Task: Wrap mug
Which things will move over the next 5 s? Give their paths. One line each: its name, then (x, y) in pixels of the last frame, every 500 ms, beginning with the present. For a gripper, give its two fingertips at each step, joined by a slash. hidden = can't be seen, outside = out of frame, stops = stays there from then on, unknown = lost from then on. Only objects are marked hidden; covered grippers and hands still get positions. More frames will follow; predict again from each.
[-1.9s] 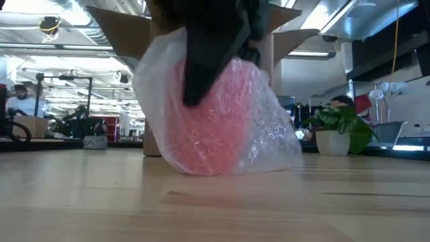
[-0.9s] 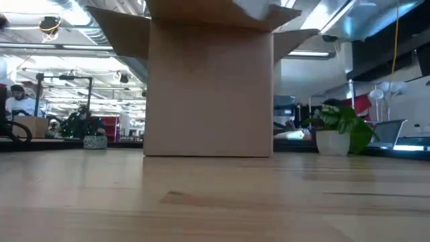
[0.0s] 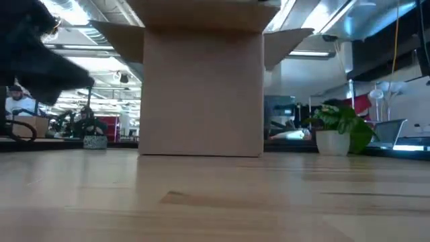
open cardboard box: (202, 79) (202, 79) (202, 79) (203, 80) (204, 82) (212, 83) (234, 82) (251, 79) stops
left gripper: (93, 83)/(88, 75) (120, 99)/(117, 93) (141, 61)/(137, 56) (133, 65)/(130, 61) (125, 69)/(123, 65) (120, 74)/(120, 69) stops
right gripper: outside outside outside outside outside (197, 82)/(204, 85) (220, 93)/(224, 95) (241, 97)/(242, 100) (248, 87)/(246, 92) (251, 59)/(247, 69) (257, 20)/(253, 31)

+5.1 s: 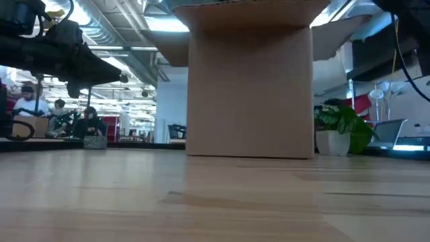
right gripper: (258, 12)/(254, 24) outside outside (321, 41)/(325, 43) (327, 95)/(331, 93) (321, 104)/(325, 101) (316, 112)/(318, 109) (321, 106)/(325, 104) (327, 100)/(331, 97) (334, 93)/(337, 91) (331, 79)/(334, 77)

